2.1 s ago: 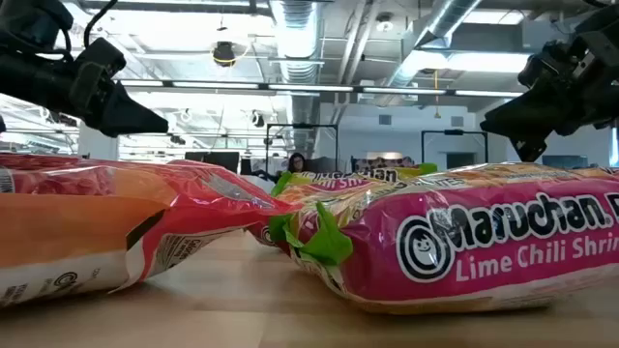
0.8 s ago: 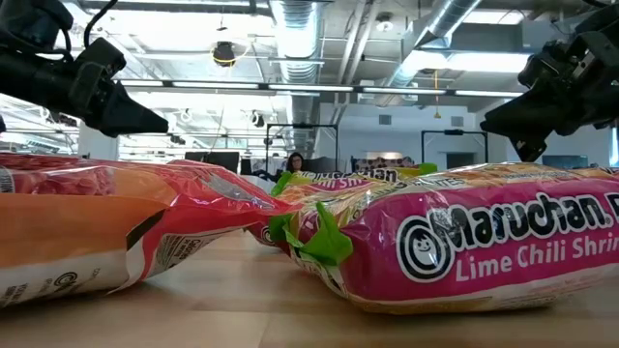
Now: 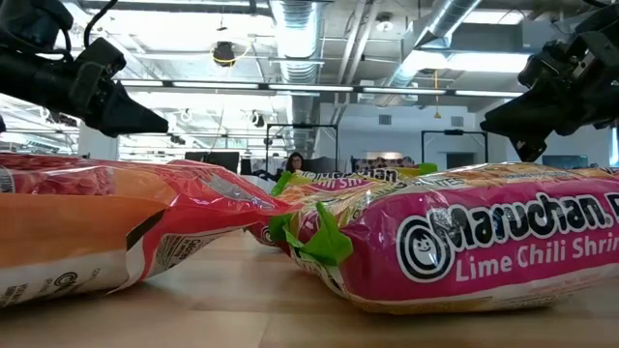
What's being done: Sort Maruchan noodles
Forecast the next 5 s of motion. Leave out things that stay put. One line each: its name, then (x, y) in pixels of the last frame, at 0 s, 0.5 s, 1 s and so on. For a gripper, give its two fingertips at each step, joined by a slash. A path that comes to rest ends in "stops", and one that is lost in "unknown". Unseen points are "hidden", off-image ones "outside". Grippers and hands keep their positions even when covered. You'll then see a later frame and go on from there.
robot's left gripper: (168, 129)/(167, 125) (168, 129)/(167, 125) (168, 128)/(167, 126) (168, 128)/(167, 126) (167, 130)/(167, 123) (167, 130)/(168, 123) (169, 116)/(168, 108) (164, 82)/(163, 73) (152, 96)/(153, 79) (132, 133)/(141, 99) (119, 158)/(123, 129)

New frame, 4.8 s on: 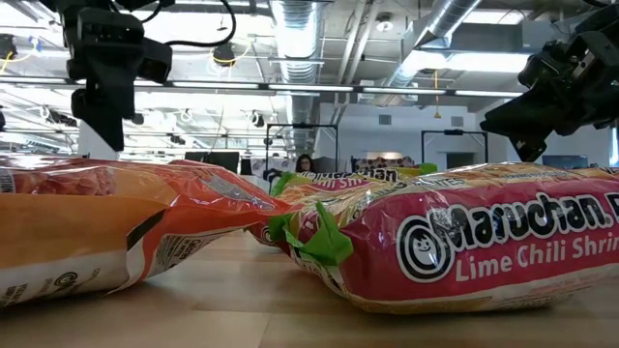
orange and black noodle packet: hidden hidden hidden hidden hidden (130, 161) (159, 134) (192, 119) (218, 120) (235, 147) (235, 170)
robot's left gripper: (122, 150)/(130, 119) (115, 170)/(112, 142) (119, 202)/(111, 189) (118, 219)/(115, 214) (117, 202)/(116, 200) (128, 165)/(128, 165) (165, 112)/(165, 112) (195, 86)/(195, 86) (219, 105)/(219, 105) (236, 135)/(236, 135) (235, 158)/(235, 158)

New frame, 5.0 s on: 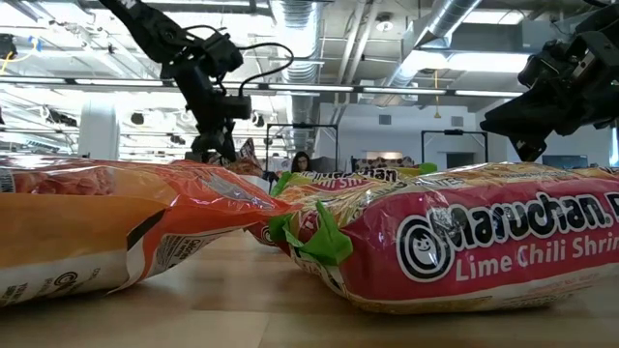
robot's left gripper: (235, 158)/(235, 158) (235, 165)/(235, 165) (229, 167)/(229, 167) (232, 166)/(231, 168) (229, 161)/(227, 168) (234, 125)/(236, 126) (253, 81)/(253, 72) (276, 43)/(278, 27) (278, 22)/(284, 0) outside outside
robot's right gripper: (488, 121)/(482, 130) (488, 120)/(482, 130) (488, 120)/(482, 130) (488, 120)/(482, 130) (488, 120)/(482, 130) (488, 120)/(482, 130) (488, 120)/(482, 130) (488, 120)/(482, 130) (487, 120)/(481, 130) (506, 98)/(485, 127) (527, 87)/(495, 123)

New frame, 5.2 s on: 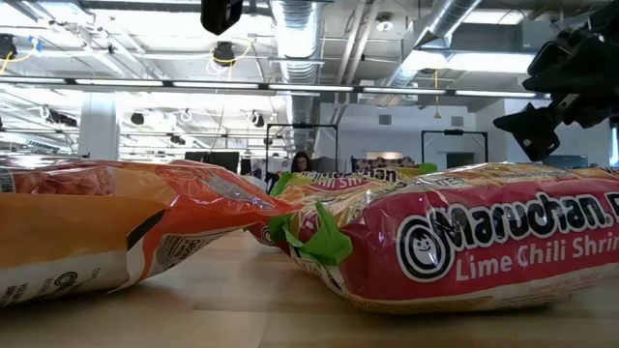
pink lime chili shrimp noodle packet: (474, 237) (474, 237) (474, 237) (474, 237) (474, 237) (474, 237) (474, 237) (474, 237) (474, 237) (468, 236) (458, 236)
robot's left gripper: outside outside (310, 9)/outside (313, 6)/outside (301, 2)/outside (294, 16)/outside (292, 22)/outside (291, 26)/outside (288, 31)/(293, 4) (284, 36)/(290, 10) (281, 40)/(286, 16)
robot's right gripper: (525, 84)/(496, 124) (490, 58)/(475, 101) outside/(484, 7) outside outside outside/(571, 9) outside outside outside outside outside

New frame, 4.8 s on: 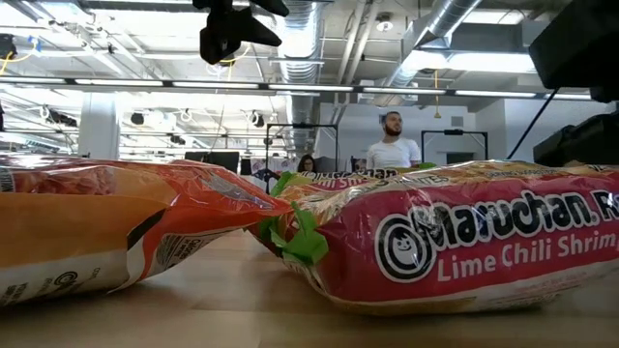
pink lime chili shrimp noodle packet: (595, 207) (595, 207) (595, 198) (564, 143) (507, 115) (443, 122) (426, 108) (428, 133) (430, 158) (430, 178) hidden
robot's left gripper: (280, 41)/(286, 15) (281, 41)/(286, 16) (281, 40)/(285, 16) (281, 40)/(286, 17) (284, 51)/(289, 31) (284, 72)/(291, 57) (276, 88)/(285, 77) (270, 95)/(280, 86) stops
robot's right gripper: outside outside outside (571, 117)/(570, 117) (491, 92)/(491, 92) (441, 105)/(441, 105) (429, 95)/(429, 94) (432, 122)/(432, 122) (434, 146)/(434, 146) (433, 168)/(433, 168) (433, 171)/(433, 167)

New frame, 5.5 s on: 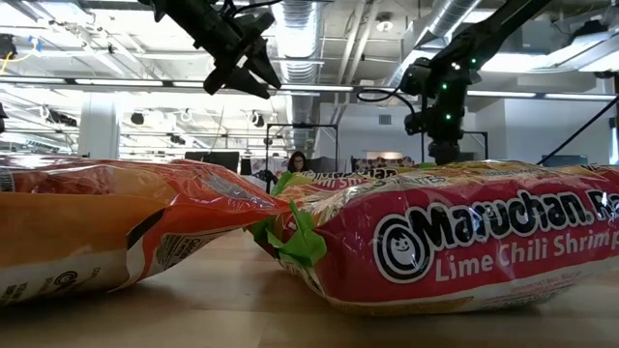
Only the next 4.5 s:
robot's left gripper: (269, 95)/(279, 86) (270, 95)/(279, 86) (270, 95)/(279, 86) (269, 76)/(277, 64) (260, 51)/(263, 28) (238, 40)/(234, 11) (212, 2)/outside (204, 8)/outside (210, 101)/(168, 64) (203, 168)/(155, 141)
robot's right gripper: (437, 171)/(438, 162) (435, 169)/(435, 158) (444, 169)/(443, 158) (438, 148)/(439, 137) (429, 115)/(434, 106) (418, 95)/(426, 92) (413, 63)/(421, 72) (436, 22)/(442, 47) (444, 15)/(449, 42) (444, 16)/(450, 43)

